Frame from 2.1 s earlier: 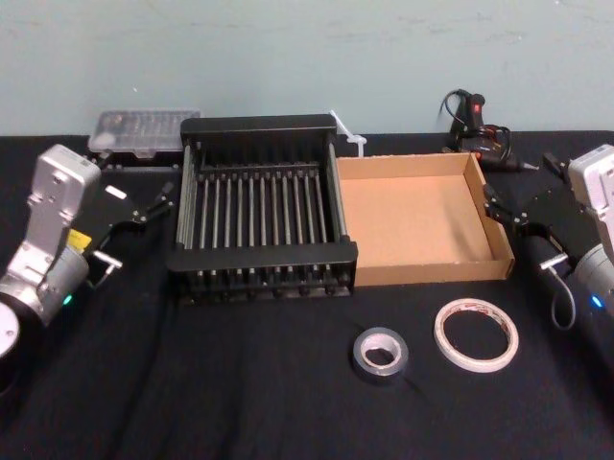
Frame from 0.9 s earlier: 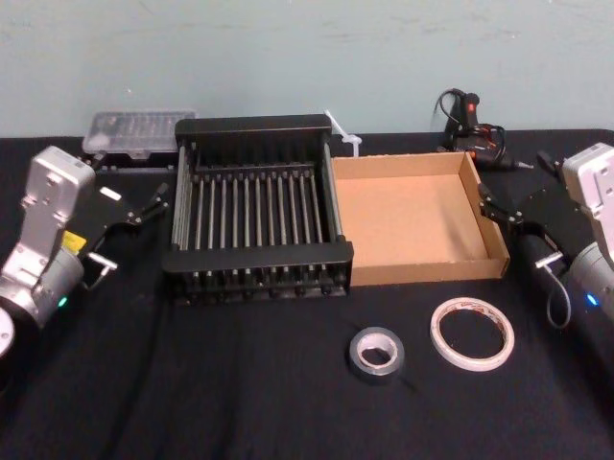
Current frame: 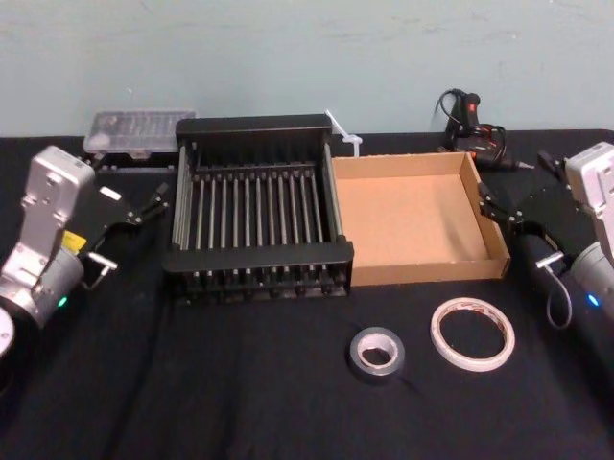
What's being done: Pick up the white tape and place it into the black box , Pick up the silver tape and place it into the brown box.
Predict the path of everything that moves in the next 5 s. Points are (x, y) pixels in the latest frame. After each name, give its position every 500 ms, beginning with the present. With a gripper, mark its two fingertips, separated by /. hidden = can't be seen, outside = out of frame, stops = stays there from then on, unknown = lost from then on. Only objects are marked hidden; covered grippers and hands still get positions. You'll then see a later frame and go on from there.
white tape roll: (472, 334) (472, 334) (472, 334) (472, 334) (472, 334) (476, 334) (476, 334) (477, 333) (479, 332) (481, 332) (484, 336)
robot's right gripper: (487, 185)/(543, 157) (485, 195)/(542, 168) (492, 225)/(547, 198) (503, 258)/(556, 231) (497, 294)/(548, 267) (490, 314)/(538, 290) (481, 324)/(528, 299) (480, 325)/(526, 300) (482, 324)/(524, 301) (492, 318)/(514, 306) (503, 315)/(509, 312)

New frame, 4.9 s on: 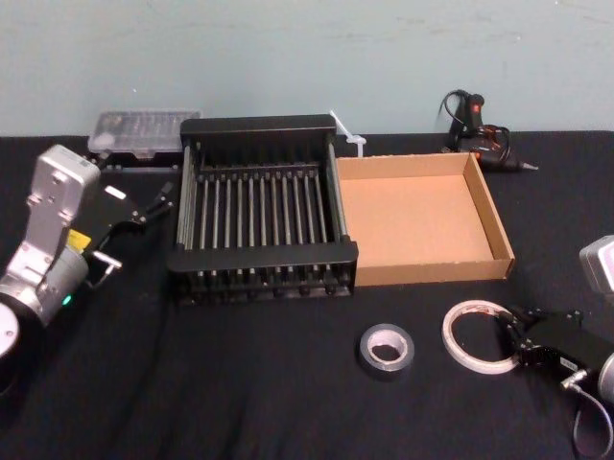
white tape roll: (485, 336) (484, 335) (483, 323) (480, 311) (484, 301) (481, 279) (462, 249) (446, 219) (428, 194) (394, 182) (361, 174)
robot's right gripper: (503, 315)/(509, 312) (502, 313)/(508, 310) (505, 301)/(511, 298) (505, 287)/(511, 284) (511, 277)/(518, 273) (514, 257)/(521, 254) (491, 230)/(498, 227) (474, 198)/(481, 195) (460, 175)/(466, 172) (422, 159)/(428, 156) (386, 153)/(392, 150)

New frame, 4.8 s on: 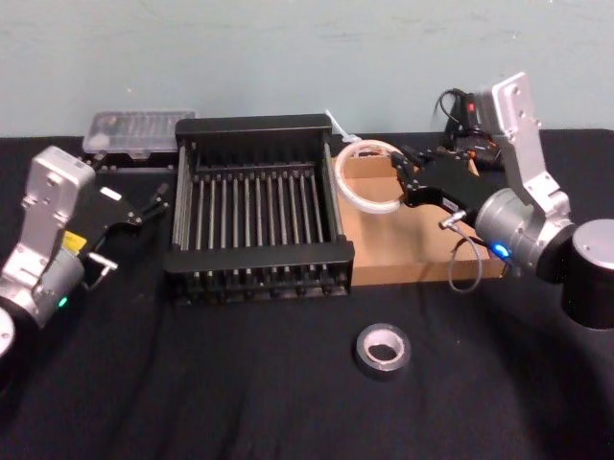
white tape roll: (371, 176) (344, 171) (320, 169) (296, 168) (286, 168) (285, 168) (285, 182) (286, 207) (286, 217) stops
robot's right gripper: (399, 156)/(405, 153) (367, 149)/(373, 146) (343, 146)/(348, 143) (318, 144)/(324, 141) (307, 145)/(312, 142) (308, 145)/(313, 141) (302, 147)/(317, 138) (290, 154)/(326, 131) (287, 156)/(331, 128) (295, 156)/(342, 128) (312, 176)/(361, 146)

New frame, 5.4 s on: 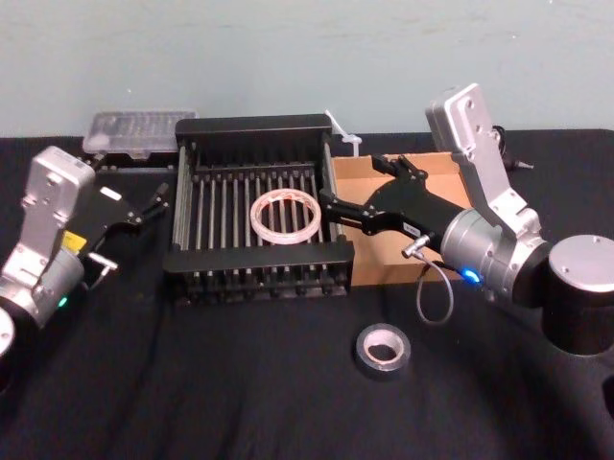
robot's right gripper: (327, 191)/(376, 161) (356, 216)/(404, 185) (365, 252)/(410, 219) (370, 285)/(414, 250) (374, 310)/(417, 275) (373, 330)/(415, 294) (377, 335)/(419, 301) (377, 339)/(418, 305) (377, 341)/(418, 307) (379, 339)/(415, 309) (389, 330)/(406, 316)

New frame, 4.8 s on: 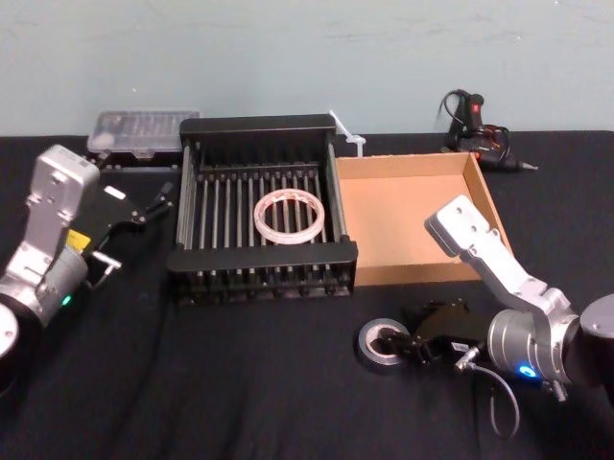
silver tape roll: (385, 346) (386, 343) (387, 341) (382, 332) (376, 316) (370, 290) (366, 272) (369, 253) (383, 222) (395, 198) (401, 186)
robot's right gripper: (385, 334)/(410, 313) (395, 327)/(403, 320) (395, 327)/(403, 320) (393, 324)/(401, 317) (386, 306)/(394, 300) (381, 275)/(389, 269) (379, 257)/(388, 251) (380, 240)/(389, 235) (393, 211)/(402, 207) (409, 185)/(418, 182) (412, 175)/(421, 173)

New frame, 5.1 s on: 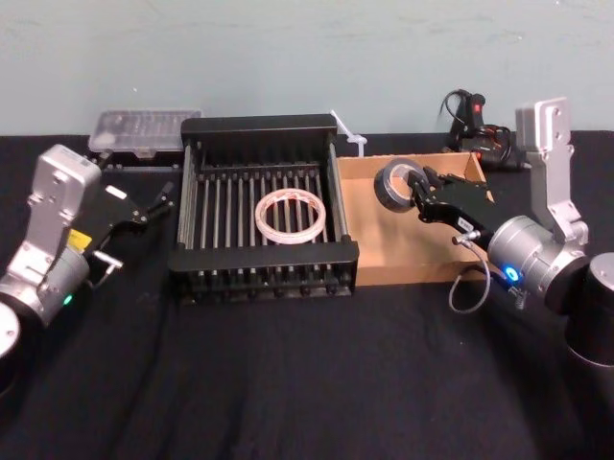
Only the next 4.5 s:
silver tape roll: (401, 185) (399, 194) (403, 199) (403, 199) (401, 210) (399, 221) stops
robot's right gripper: (412, 175)/(422, 173) (410, 183)/(419, 182) (414, 191)/(423, 190) (414, 191)/(423, 189) (406, 191)/(429, 187) (395, 193)/(440, 186) (394, 187)/(443, 179) (394, 192)/(446, 178) (403, 200)/(457, 184) (395, 216)/(448, 198)

